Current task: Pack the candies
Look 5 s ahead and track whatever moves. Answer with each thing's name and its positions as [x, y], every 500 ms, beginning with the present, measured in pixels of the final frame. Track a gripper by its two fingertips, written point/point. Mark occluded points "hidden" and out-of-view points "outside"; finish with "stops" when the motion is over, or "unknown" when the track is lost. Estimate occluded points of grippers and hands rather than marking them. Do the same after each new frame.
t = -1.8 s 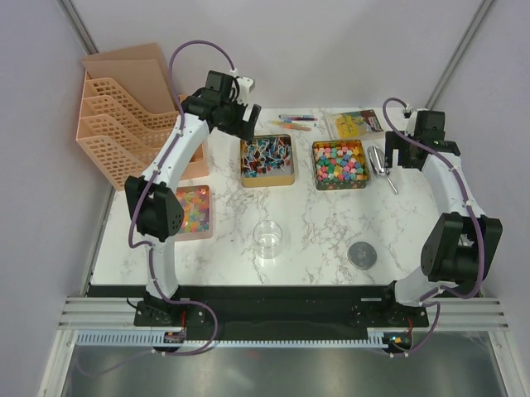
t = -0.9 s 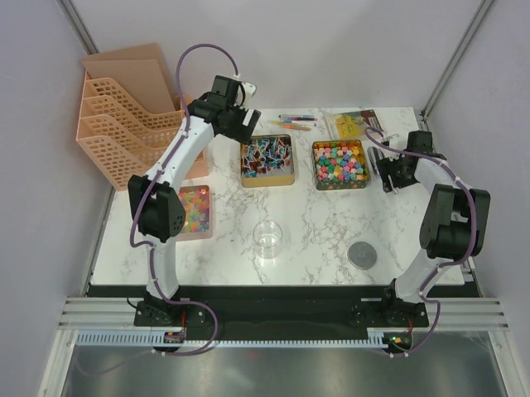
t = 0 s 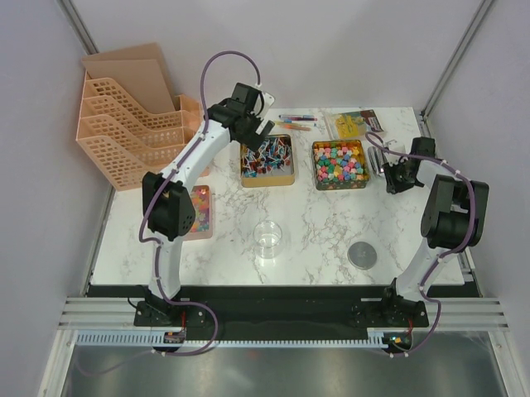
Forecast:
metal scoop: [379, 165] [377, 144] [327, 144] [312, 145] [305, 146] [302, 149] [300, 151] [299, 152] [305, 149] [312, 144] [301, 149]
robot's left gripper: [233, 130]/[255, 146] [257, 114]/[278, 126] [289, 126]/[299, 130] [294, 136]/[300, 138] [291, 138]/[291, 138] [285, 147]/[285, 147] [286, 147]/[286, 147] [286, 146]/[286, 146] [285, 148]/[286, 142] [244, 126]/[246, 127] [234, 140]/[241, 142]
robot's right gripper: [388, 190]/[393, 188] [395, 166]/[395, 166] [347, 162]/[347, 162] [339, 159]/[339, 159] [334, 168]/[341, 151] [324, 164]/[331, 145] [320, 165]/[325, 151] [320, 162]/[322, 155] [329, 155]/[330, 153] [333, 146]/[334, 145] [319, 147]/[319, 145]

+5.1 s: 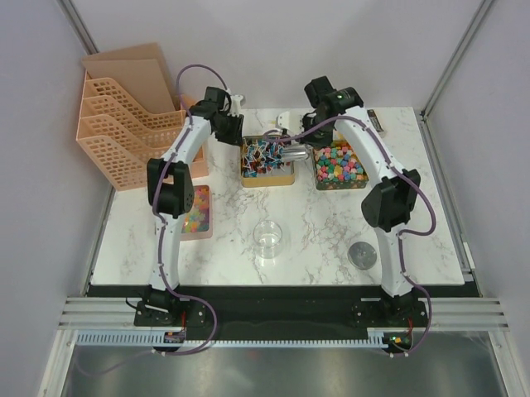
metal scoop: [298, 152] [295, 153] [295, 155] [305, 161] [309, 167] [299, 171] [284, 173] [274, 173] [271, 173] stops
gold tin of lollipops: [267, 160] [263, 162] [261, 171] [279, 178] stops
robot's left gripper: [235, 144]/[242, 145] [240, 146]/[242, 146] [249, 148]/[249, 148] [268, 153]/[268, 153] [268, 153]/[268, 153] [269, 153]/[269, 153] [269, 153]/[269, 153] [269, 153]/[269, 153] [269, 153]/[269, 153] [264, 153]/[273, 157] [262, 148]/[274, 154]
robot's right gripper: [316, 148]/[316, 146] [311, 146]/[311, 144] [314, 147]/[314, 146] [320, 148]/[320, 146] [324, 153]/[323, 151] [320, 158]/[319, 156] [310, 160]/[309, 158] [298, 162]/[297, 160] [292, 168]/[291, 167] [291, 173]/[291, 171] [292, 175]/[291, 174]

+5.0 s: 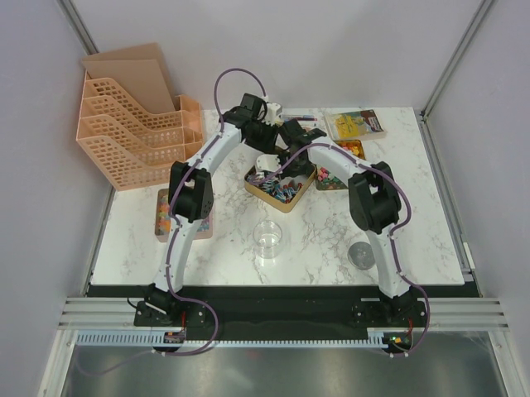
metal scoop: [268, 171] [265, 168] [272, 171] [294, 191] [287, 216] [285, 218] [282, 219] [288, 208] [338, 154] stops
small blue lollipop: hidden [240, 180] [218, 197] stops
robot's left gripper: [262, 148]/[274, 153] [236, 122]/[252, 128] [208, 113]/[225, 118] [206, 121]/[222, 126] [203, 119]/[220, 125] [197, 120]/[215, 125] [198, 123]/[216, 128] [202, 121]/[219, 125] [217, 133]/[232, 137] [219, 143]/[234, 148] [219, 144]/[234, 148]
robot's right gripper: [292, 175]/[292, 174] [295, 167]/[295, 165] [303, 169]/[303, 167] [322, 183]/[321, 181] [319, 196]/[318, 195] [318, 197]/[317, 196] [317, 193]/[316, 192] [316, 181]/[314, 179] [374, 147]/[374, 145] [380, 133]/[379, 132] [381, 129]/[380, 128]

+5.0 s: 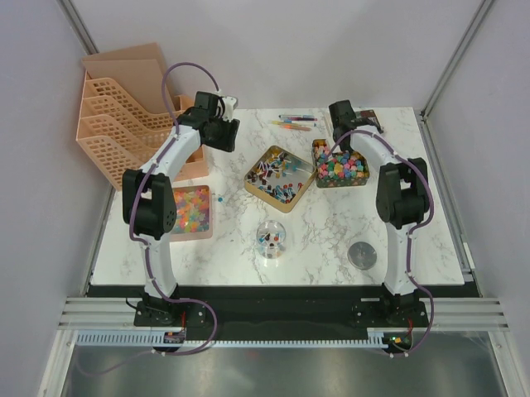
metal scoop: [335, 153] [334, 160] [331, 168] [331, 171] [332, 173] [333, 175] [331, 176] [330, 176] [329, 171] [328, 162] [320, 167]
robot's left gripper: [219, 144]/[234, 149] [219, 147]/[234, 151] [223, 149]/[237, 154] [219, 154]/[234, 159] [216, 152]/[232, 157] [218, 151]/[234, 158] [216, 151]/[232, 159] [214, 146]/[230, 155] [213, 142]/[228, 152] [208, 136]/[223, 146] [195, 127]/[217, 141]
robot's right gripper: [381, 131]/[380, 130] [379, 136]/[378, 134] [369, 140]/[368, 139] [363, 141]/[362, 140] [367, 151]/[366, 150] [362, 156]/[361, 155] [356, 163]/[355, 161] [355, 167]/[354, 166] [356, 169]/[355, 168] [356, 163]/[356, 161] [359, 157]/[359, 155]

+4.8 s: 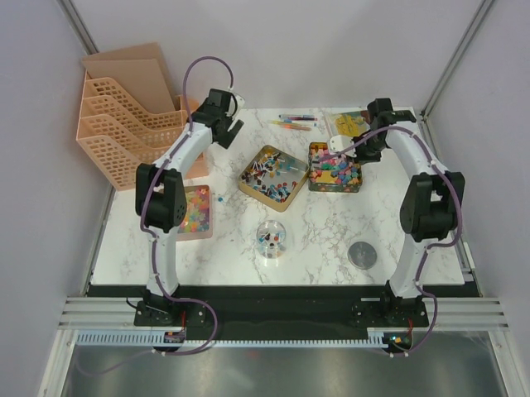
metal scoop: [328, 159] [302, 185] [291, 202] [286, 215] [282, 223] [280, 224] [271, 187] [270, 174] [281, 170] [290, 164] [304, 153]
gold tin of lollipops: [273, 179] [273, 179] [273, 179] [273, 179] [273, 179] [273, 179] [273, 179] [273, 179] [274, 179] [277, 177] [287, 170]
pink tin of gummy candies: [184, 213] [184, 213] [184, 213] [184, 213] [184, 213] [184, 213] [184, 213] [185, 213] [199, 210] [217, 207] [234, 191]
small blue lollipop: [219, 199] [219, 199] [219, 199] [219, 199] [219, 199] [219, 199] [219, 199] [219, 199] [236, 202] [253, 211] [245, 227]
robot's left gripper: [200, 127]/[221, 141] [186, 126]/[212, 135] [184, 142]/[210, 150] [180, 142]/[207, 149] [177, 147]/[205, 154] [176, 154]/[201, 160] [193, 188]/[206, 192] [210, 200]/[218, 203] [225, 205]/[225, 205] [240, 219]/[240, 219] [254, 203]/[254, 203]
robot's right gripper: [359, 162]/[358, 160] [333, 169]/[332, 167] [314, 182]/[312, 180] [315, 188]/[314, 186] [312, 184]/[310, 183] [310, 181]/[309, 180] [312, 159]/[311, 158] [314, 159]/[313, 157] [325, 157]/[325, 155] [332, 152]/[332, 150] [353, 146]/[352, 144]

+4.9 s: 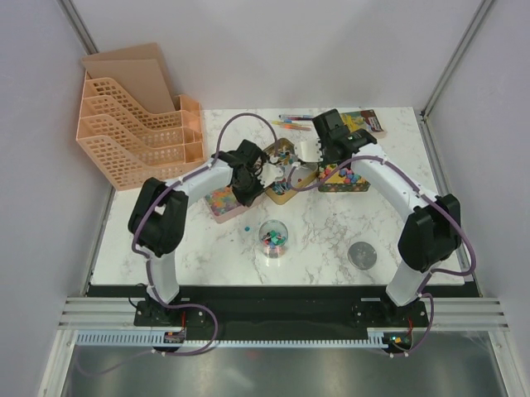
metal scoop: [302, 154] [315, 149] [303, 143] [293, 139] [290, 147] [289, 152] [291, 156] [284, 164] [281, 169] [276, 170] [271, 171]
gold tin of lollipops: [285, 171] [303, 162] stops
dark tin of colourful star candies: [344, 167] [358, 166] stops
pink tin of gummy candies: [232, 192] [253, 184] stops
small blue lollipop: [247, 229] [234, 214] stops
robot's left gripper: [250, 205]/[250, 205] [270, 197]/[272, 202] [256, 153]/[256, 153] [278, 156]/[278, 156] [282, 150]/[282, 150] [284, 151]/[284, 151] [283, 150]/[283, 150] [208, 123]/[220, 125] [214, 156]/[222, 157] [216, 187]/[216, 187] [220, 196]/[220, 196]
robot's right gripper: [348, 147]/[348, 145] [365, 147]/[365, 145] [356, 145]/[356, 143] [331, 140]/[331, 138] [325, 147]/[324, 145] [318, 143]/[318, 141] [316, 142]/[316, 140] [305, 156]/[305, 154] [298, 161]/[297, 159] [294, 147]/[293, 145] [281, 141]/[280, 140]

